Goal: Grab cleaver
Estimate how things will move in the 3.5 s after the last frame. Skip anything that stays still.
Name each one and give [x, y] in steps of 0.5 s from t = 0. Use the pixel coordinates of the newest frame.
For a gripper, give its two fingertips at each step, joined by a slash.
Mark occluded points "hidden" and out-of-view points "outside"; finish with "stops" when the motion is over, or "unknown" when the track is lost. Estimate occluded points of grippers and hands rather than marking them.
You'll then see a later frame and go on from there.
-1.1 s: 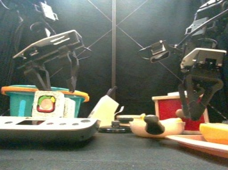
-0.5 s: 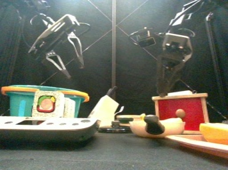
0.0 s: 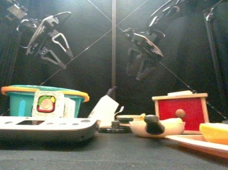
robot's left gripper: [66, 67]/[76, 56] [66, 70]/[72, 61] [64, 68]/[69, 58] [62, 72]/[67, 63] [61, 74]/[67, 65] [61, 74]/[66, 66] stops
robot's right gripper: [127, 72]/[137, 77] [119, 70]/[130, 76] [117, 77]/[123, 80] [111, 80]/[116, 83] [111, 89]/[115, 91] [110, 89]/[114, 91] [110, 89]/[113, 91] [108, 90]/[111, 91]

